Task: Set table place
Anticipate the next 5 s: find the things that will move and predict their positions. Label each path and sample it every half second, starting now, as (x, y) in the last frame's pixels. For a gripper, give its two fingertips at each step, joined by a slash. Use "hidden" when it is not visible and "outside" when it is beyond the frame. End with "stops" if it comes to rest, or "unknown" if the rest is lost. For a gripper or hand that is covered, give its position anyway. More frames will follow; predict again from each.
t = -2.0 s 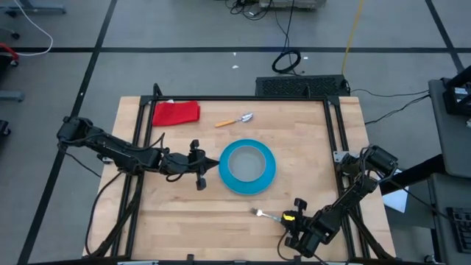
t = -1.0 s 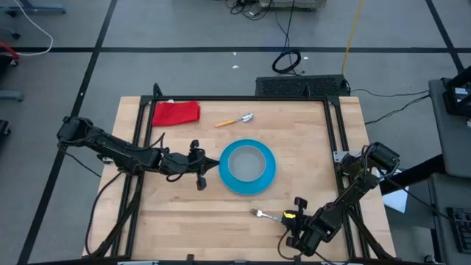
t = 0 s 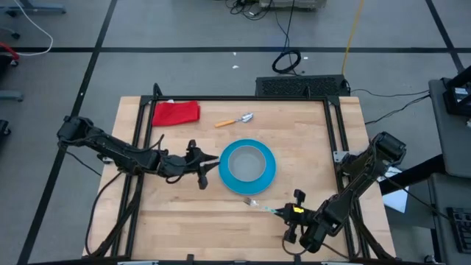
fork with light blue handle: (262, 207) (257, 193) (251, 180) (246, 166) (241, 155) (241, 154) (241, 153) (242, 154) (242, 160) (241, 169) (239, 172)
robot's left gripper: (219, 157)/(221, 163) (219, 154)/(222, 162) (220, 156)/(222, 165) (219, 155)/(222, 168) (231, 157)/(235, 172) (240, 152)/(245, 165) (250, 153)/(253, 161) (251, 156)/(251, 157) (249, 156)/(249, 158) (243, 168)/(243, 170) (242, 178)/(242, 180)
robot's right gripper: (275, 212)/(275, 210) (268, 200)/(269, 199) (261, 186)/(261, 185) (253, 171)/(253, 170) (250, 161)/(250, 160) (249, 160)/(250, 159) (249, 160)/(250, 159) (249, 159)/(250, 157) (247, 162)/(250, 158) (242, 181)/(246, 165) (236, 185)/(237, 175)

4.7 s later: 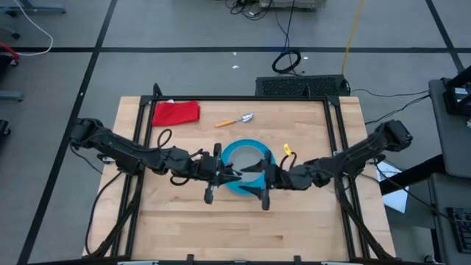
fork with light blue handle: (240, 172) (238, 173) (236, 173) (238, 165) (241, 155) (244, 145) (241, 145) (238, 146) (235, 145) (228, 144) (222, 143)
robot's left gripper: (242, 176)/(242, 177) (242, 178)/(242, 180) (242, 176)/(242, 179) (235, 152)/(238, 161) (235, 145)/(239, 153) (236, 141)/(241, 149) (239, 140)/(243, 148) (241, 143)/(242, 145) (241, 143)/(244, 148) (242, 143)/(242, 145) (239, 145)/(239, 146)
robot's right gripper: (239, 185)/(240, 170) (237, 186)/(237, 180) (237, 182)/(237, 181) (240, 160)/(241, 160) (244, 144)/(245, 143) (241, 142)/(242, 141) (240, 144)/(241, 143) (240, 143)/(241, 143) (239, 144)/(240, 143) (239, 144)/(240, 143) (240, 152)/(244, 145)

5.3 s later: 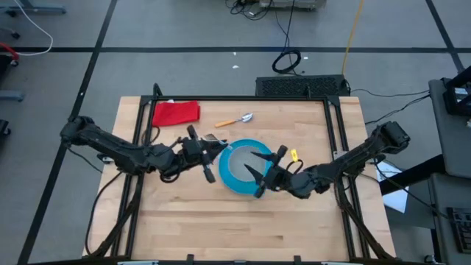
fork with light blue handle: (219, 142) (213, 151) (207, 160) (204, 166) (204, 166) (205, 163) (207, 163) stops
robot's left gripper: (227, 141)/(228, 142) (210, 140)/(211, 141) (208, 157)/(209, 158) (207, 175)/(208, 176) (205, 175)/(206, 175) (207, 167)/(208, 167) (209, 167)/(210, 167) stops
robot's right gripper: (245, 163)/(251, 152) (254, 175)/(258, 164) (262, 195)/(264, 183) (266, 198)/(267, 187) (275, 213)/(274, 202) (279, 220)/(278, 208) stops

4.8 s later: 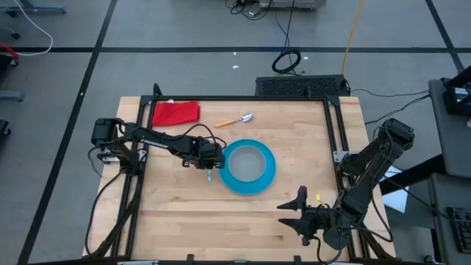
robot's left gripper: (211, 165)/(212, 165) (211, 165)/(212, 165) (210, 163)/(212, 163) (210, 164)/(212, 164) (210, 164)/(212, 164) (210, 163)/(212, 163) (209, 162)/(213, 162) (209, 148)/(213, 149) (211, 140)/(214, 143) (217, 137)/(219, 140) (221, 120)/(223, 123)
robot's right gripper: (279, 220)/(277, 208) (279, 220)/(277, 208) (278, 220)/(277, 208) (279, 220)/(277, 208) (279, 220)/(277, 208) (279, 220)/(277, 208) (279, 220)/(277, 208) (279, 217)/(278, 206) (284, 209)/(283, 197) (287, 197)/(288, 184) (286, 193)/(287, 180)

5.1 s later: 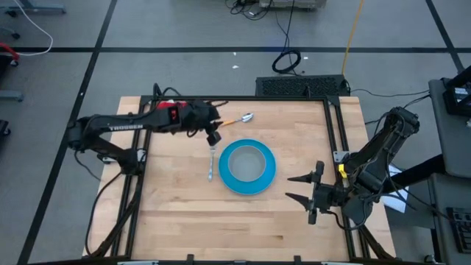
robot's left gripper: (221, 117)/(223, 122) (221, 109)/(224, 118) (223, 114)/(225, 122) (228, 116)/(229, 124) (226, 118)/(226, 124) (223, 121)/(224, 125) (224, 123)/(225, 125) (224, 121)/(225, 126) (232, 115)/(233, 121) (232, 118)/(233, 124) (232, 121)/(233, 123)

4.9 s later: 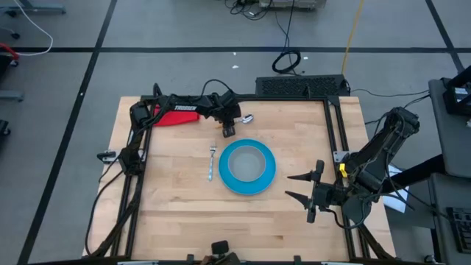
spoon with orange handle: (235, 122) (235, 122) (234, 123) (234, 120) (232, 126) (229, 144) (232, 149) (236, 150) (235, 150) (239, 149) (248, 146)
robot's left gripper: (232, 120)/(233, 123) (232, 121)/(232, 123) (231, 121)/(232, 123) (231, 119)/(231, 121) (227, 123)/(227, 126) (226, 136)/(226, 139) (228, 145)/(227, 147) (236, 147)/(235, 149) (237, 147)/(236, 149) (237, 149)/(236, 151) (242, 148)/(240, 155)
robot's right gripper: (285, 191)/(287, 178) (285, 191)/(287, 178) (285, 191)/(287, 178) (283, 189)/(286, 176) (275, 172)/(279, 160) (265, 162)/(269, 151) (253, 155)/(255, 145) (242, 156)/(242, 145) (236, 158)/(236, 149) (238, 157)/(238, 157) (240, 158)/(240, 158)

